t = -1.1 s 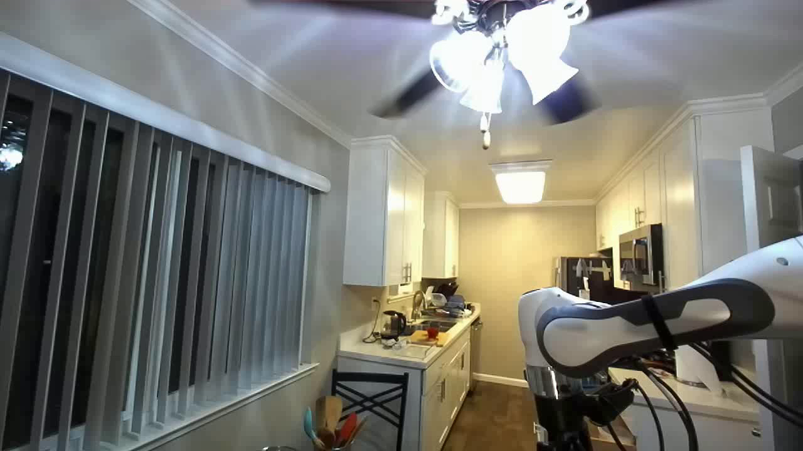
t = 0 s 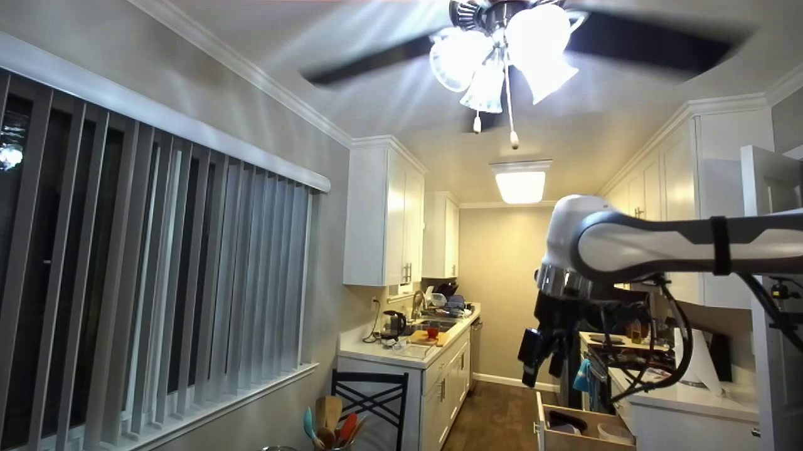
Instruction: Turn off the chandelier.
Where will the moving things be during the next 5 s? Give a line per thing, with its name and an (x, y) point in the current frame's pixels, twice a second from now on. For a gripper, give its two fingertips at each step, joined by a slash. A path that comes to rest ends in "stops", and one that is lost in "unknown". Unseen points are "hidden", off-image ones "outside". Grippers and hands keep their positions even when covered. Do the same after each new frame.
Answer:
light pull chain knob: (514, 139) (487, 141) (526, 138) (486, 139) (476, 139) (477, 139) (531, 138) (485, 139) (511, 140) (494, 142) (505, 141)
gripper: (554, 376)/(529, 385) (537, 289)/(512, 290) (526, 267)/(501, 265) (522, 244)/(497, 239) (506, 179)/(481, 173) (528, 142)/(501, 137) (528, 152)/(499, 149) (520, 156)/(491, 153) (518, 148)/(489, 144) stops

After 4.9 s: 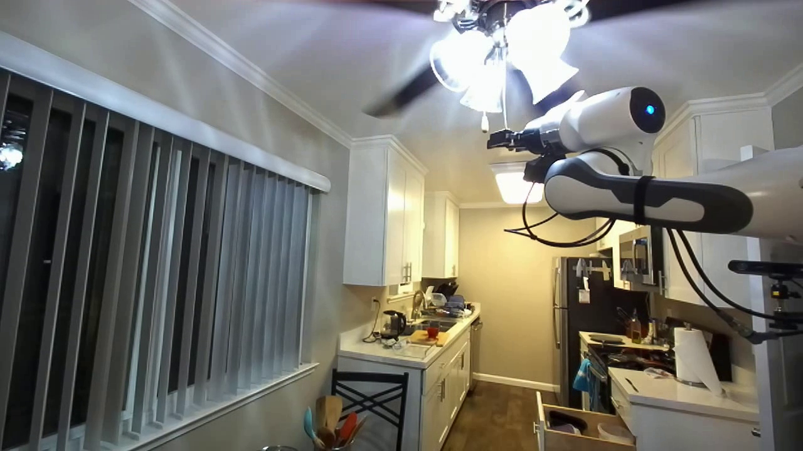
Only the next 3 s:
light pull chain knob: (507, 140) (501, 142) (499, 142) (505, 144) (509, 142) (513, 132) (516, 123)

